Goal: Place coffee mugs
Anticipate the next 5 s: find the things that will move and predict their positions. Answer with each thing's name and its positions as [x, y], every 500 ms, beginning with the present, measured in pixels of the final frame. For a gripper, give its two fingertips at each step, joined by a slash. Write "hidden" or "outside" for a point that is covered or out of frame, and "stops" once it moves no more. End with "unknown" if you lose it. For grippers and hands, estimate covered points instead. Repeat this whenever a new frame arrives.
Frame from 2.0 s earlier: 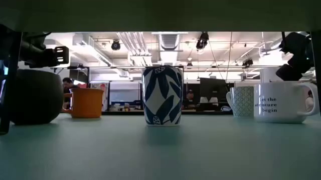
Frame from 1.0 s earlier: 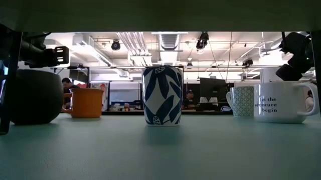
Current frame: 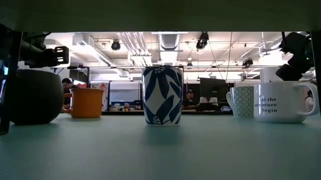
left gripper: outside outside outside outside outside outside outside [75, 62]/[80, 60] [76, 67]/[81, 66] [78, 77]/[84, 78] [80, 85]/[85, 85]

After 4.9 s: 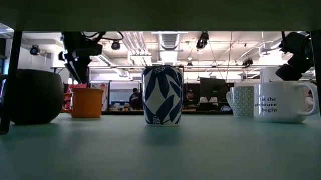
orange mug: [84, 103] [83, 103] [92, 95] [109, 70] [108, 47] [105, 35] hidden hidden hidden hidden hidden
shelf with black metal legs: [165, 21] [165, 21] [165, 21] [165, 21] [165, 21] [165, 21] [165, 21] [165, 21] [165, 21] [159, 21] [156, 22]
left gripper: [80, 83]/[85, 84] [81, 93]/[84, 92] [93, 85]/[95, 83] [108, 57]/[110, 55] outside outside outside outside outside outside outside

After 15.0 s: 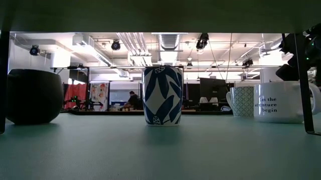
round black mug: [32, 96] [32, 96] [32, 96] [32, 96] [32, 96] [32, 96] [32, 96] [33, 95] [39, 94] [58, 98] [65, 98]
left gripper: outside outside outside outside [38, 55]/[44, 55] [26, 70]/[32, 69] [18, 80]/[24, 79] [21, 82]/[27, 81] [36, 81]/[41, 80] [66, 87]/[70, 87] [77, 90]/[81, 89]

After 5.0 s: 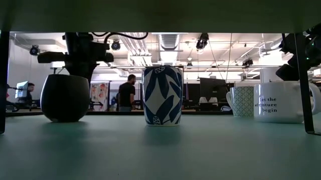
round black mug: [65, 98] [71, 98] [77, 98] [82, 98] [83, 98] [86, 98] [98, 88] [115, 72] [141, 38] [154, 12] hidden
left gripper: [77, 90]/[81, 89] [81, 90]/[85, 89] [85, 89]/[89, 88] [86, 79]/[92, 79] [78, 82]/[86, 81] [82, 86]/[87, 85] [95, 79]/[98, 78] [110, 66]/[113, 64] outside outside outside

